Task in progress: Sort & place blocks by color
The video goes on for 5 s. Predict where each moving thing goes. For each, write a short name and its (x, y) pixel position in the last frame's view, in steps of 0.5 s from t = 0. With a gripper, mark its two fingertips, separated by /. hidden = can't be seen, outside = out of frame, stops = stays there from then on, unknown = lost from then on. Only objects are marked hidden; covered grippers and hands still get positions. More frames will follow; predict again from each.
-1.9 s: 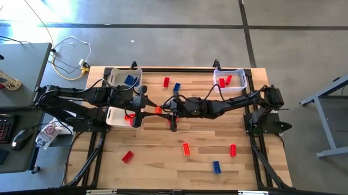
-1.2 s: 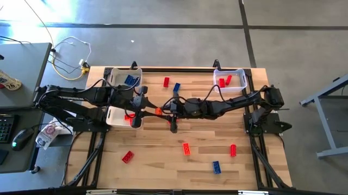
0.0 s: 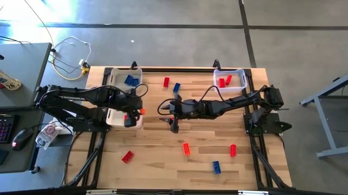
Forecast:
small orange block: (142, 112) (131, 113) (130, 113) hidden hidden hidden hidden hidden (127, 109) stops
robot's left gripper: (141, 109)/(141, 113) (128, 108)/(129, 112) (126, 108)/(128, 112) (127, 106)/(129, 109) (124, 110)/(126, 113) (122, 110)/(124, 114) (122, 110)/(125, 116) (128, 102)/(131, 109) (133, 90)/(137, 97) stops
robot's right gripper: (160, 118)/(161, 109) (164, 104)/(168, 97) (168, 88)/(172, 83) (164, 76)/(169, 70) (166, 75)/(172, 69) (170, 84)/(176, 79) (171, 85)/(178, 82) (173, 82)/(180, 81) (174, 87)/(180, 87) stops

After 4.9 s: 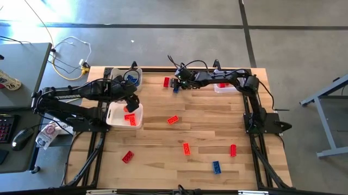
blue block: (177, 88) (177, 88) (178, 89) (182, 93) (184, 95) hidden (166, 100) (161, 106) (156, 110) (153, 105) (151, 102)
robot's left gripper: (133, 89)/(137, 96) (133, 88)/(137, 95) (133, 89)/(137, 95) (133, 89)/(137, 95) (133, 89)/(137, 95) (134, 90)/(138, 97) (137, 96)/(139, 103) (146, 100)/(147, 108) (151, 103)/(150, 111) (155, 104)/(154, 112) (158, 102)/(157, 110)
robot's right gripper: (174, 85)/(181, 85) (174, 86)/(181, 87) (175, 89)/(181, 89) (181, 93)/(185, 92) (183, 95)/(186, 93) (174, 97)/(177, 95) (168, 100)/(170, 97) (159, 111)/(160, 107) (154, 113)/(154, 108) (151, 108)/(151, 103) (148, 105)/(149, 100)

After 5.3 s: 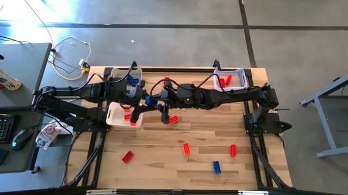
blue block: (151, 101) (149, 101) (144, 94) hidden hidden (129, 82) (129, 82) (129, 82) (129, 82) (129, 82) hidden
robot's left gripper: (158, 102)/(157, 109) (157, 104)/(156, 108) (149, 95)/(150, 99) (136, 77)/(139, 80) (132, 75)/(135, 77) (130, 76)/(134, 79) (130, 77)/(134, 79) (127, 77)/(131, 79) (128, 78)/(132, 81) stops
robot's right gripper: (148, 105)/(148, 100) (148, 106)/(149, 99) (151, 108)/(153, 99) (160, 120)/(161, 112) (167, 131)/(169, 124) (176, 133)/(182, 127) (180, 144)/(186, 139) (182, 151)/(188, 146) (183, 151)/(189, 147) (185, 153)/(191, 149) (187, 153)/(190, 151)

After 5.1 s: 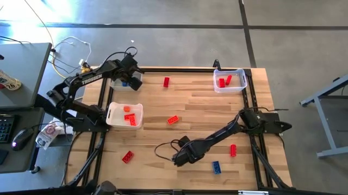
long orange block: hidden hidden hidden hidden (159, 111) (157, 109) (156, 108) (154, 106) (151, 104) (140, 108) (132, 114)
robot's left gripper: (129, 78)/(134, 82) (137, 84)/(141, 87) (141, 90)/(145, 93) (146, 97)/(149, 101) (151, 105)/(154, 109) (152, 106)/(155, 109) (152, 105)/(154, 109) (153, 106)/(154, 109) (152, 104)/(152, 105) (138, 107)/(139, 109) (127, 114)/(128, 116)
robot's right gripper: (187, 153)/(190, 151) (177, 144)/(180, 141) (167, 129)/(169, 125) (166, 116)/(166, 112) (162, 111)/(162, 108) (161, 111)/(161, 107) (159, 109)/(159, 105) stops

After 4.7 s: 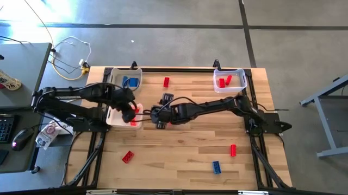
red block: (128, 157) (128, 157) (128, 157) (128, 157) (128, 157) (128, 157) (128, 157) (128, 157) (128, 157) (130, 157) (133, 152)
robot's left gripper: (132, 109)/(133, 111) (126, 115)/(127, 117) (125, 114)/(128, 119) (126, 122)/(129, 127) (121, 133)/(125, 138) (121, 142)/(125, 147) (123, 151)/(127, 156) (124, 155)/(129, 160) (124, 156)/(128, 161) (126, 156)/(127, 159) (131, 153)/(132, 156)
robot's right gripper: (156, 111)/(158, 103) (157, 111)/(159, 103) (158, 112)/(160, 105) (161, 112)/(163, 105) (161, 113)/(163, 105) (161, 112)/(164, 105) (162, 112)/(164, 105) (162, 112)/(164, 105) (164, 113)/(166, 106) (164, 122)/(166, 114) (165, 132)/(165, 124)

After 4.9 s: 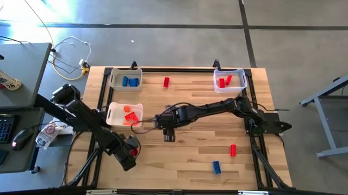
red block: (132, 153) (138, 148) (140, 146) (147, 143) (150, 142) hidden hidden hidden hidden hidden hidden
robot's left gripper: (130, 154)/(131, 157) (135, 148)/(136, 151) (137, 146)/(137, 150) (147, 142)/(146, 146) (151, 139)/(150, 143) (153, 132)/(152, 139) (151, 124)/(151, 131) (152, 117)/(152, 124) (152, 115)/(152, 122) (152, 112)/(152, 119) (152, 111)/(153, 118)
robot's right gripper: (165, 129)/(165, 122) (161, 139)/(158, 131) (154, 146)/(149, 140) (152, 147)/(148, 140) (153, 142)/(151, 140) (155, 139)/(154, 137) (165, 133)/(164, 130) (182, 113)/(181, 110) (196, 97)/(196, 94) (212, 85)/(213, 83) (222, 78)/(224, 77)

